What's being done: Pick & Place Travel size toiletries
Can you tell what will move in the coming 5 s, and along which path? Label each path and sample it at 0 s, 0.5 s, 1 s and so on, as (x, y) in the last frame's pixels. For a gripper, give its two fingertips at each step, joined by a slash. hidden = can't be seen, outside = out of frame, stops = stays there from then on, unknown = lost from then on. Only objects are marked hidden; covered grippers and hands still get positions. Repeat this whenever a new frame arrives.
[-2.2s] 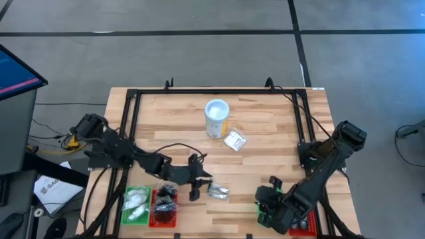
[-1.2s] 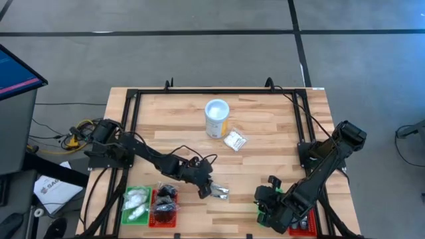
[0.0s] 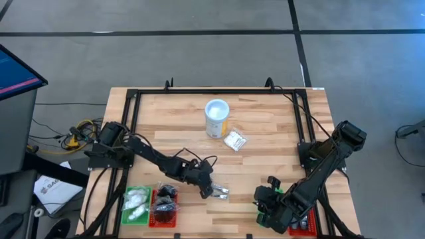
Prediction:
robot's left gripper: (210, 179)/(211, 182) (212, 181)/(214, 184) (213, 182)/(214, 186) (213, 183)/(213, 183) (215, 179)/(215, 180) (219, 181)/(219, 181) (224, 189)/(224, 190) stops
robot's right gripper: (253, 202)/(255, 197) (253, 202)/(254, 197) (252, 202)/(254, 197) (252, 202)/(254, 197) (250, 201)/(252, 196) (245, 192)/(247, 187) (232, 192)/(233, 186) (228, 189)/(229, 183) (227, 190)/(228, 185) stops

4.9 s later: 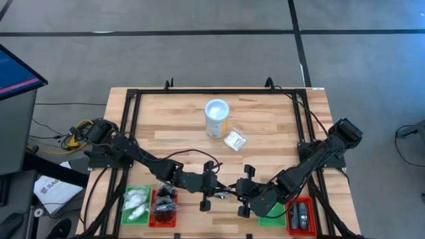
wrapped silver nail clipper: (222, 189) (224, 189) (234, 193) (257, 203) (271, 204) stops
robot's left gripper: (227, 188)/(227, 190) (227, 187)/(227, 190) (227, 187)/(227, 190) (227, 187)/(227, 191) (227, 187)/(227, 191) (227, 187)/(227, 191) (227, 187)/(227, 191) (220, 188)/(220, 192) (217, 197)/(217, 200) stops
robot's right gripper: (227, 190)/(228, 187) (229, 190)/(229, 188) (238, 194)/(239, 192) (261, 206)/(262, 204) (276, 206)/(277, 204) (275, 206)/(277, 202) (275, 206)/(277, 201) (272, 204)/(274, 199) (268, 201)/(270, 196) stops

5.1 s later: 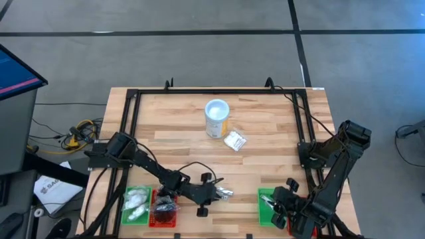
robot's left gripper: (218, 197)/(218, 200) (218, 196)/(218, 201) (218, 195)/(218, 201) (217, 192)/(216, 198) (216, 194)/(216, 195) (218, 194)/(218, 195) (221, 191)/(221, 193) stops
robot's right gripper: (268, 201)/(270, 197) (268, 201)/(270, 197) (267, 201)/(269, 196) (267, 200)/(269, 196) (267, 201)/(268, 196) (266, 201)/(268, 197) (265, 200)/(266, 196) (250, 199)/(251, 194) (239, 200)/(239, 194) (235, 195)/(235, 190) (231, 196)/(231, 185)

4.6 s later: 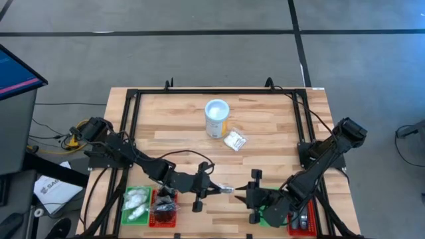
wrapped silver nail clipper: (224, 190) (224, 190) (225, 189) (226, 189) (226, 191) (228, 193) (244, 199) (268, 204) (272, 206) (273, 209) (271, 212)
robot's right gripper: (234, 195)/(235, 189) (229, 195)/(231, 183) (229, 195)/(230, 183) (229, 191)/(229, 187) (229, 191)/(229, 188) (231, 195)/(231, 192) (248, 201)/(248, 198) (271, 206)/(271, 204) (275, 208)/(276, 205) stops

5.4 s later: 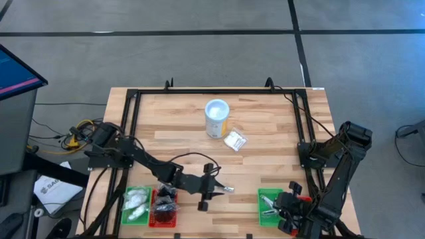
robot's right gripper: (273, 206)/(274, 201) (271, 205)/(272, 200) (268, 205)/(269, 200) (266, 205)/(267, 200) (265, 204)/(266, 199) (265, 204)/(266, 199) (265, 204)/(266, 199) (265, 204)/(266, 199) (264, 203)/(266, 199) (264, 203)/(265, 198) (250, 198)/(251, 193)

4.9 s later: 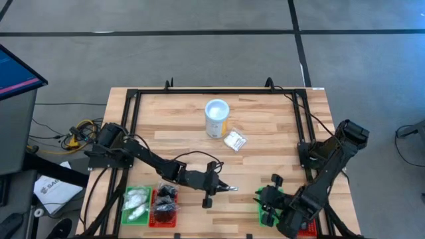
robot's right gripper: (253, 198)/(255, 193) (242, 195)/(243, 190) (239, 196)/(240, 191) (238, 194)/(239, 189) (237, 192)/(238, 187) (233, 189)/(234, 184) (231, 192)/(232, 187) (230, 193)/(231, 188) (230, 192)/(231, 190) (230, 192)/(231, 190) (235, 193)/(235, 191)

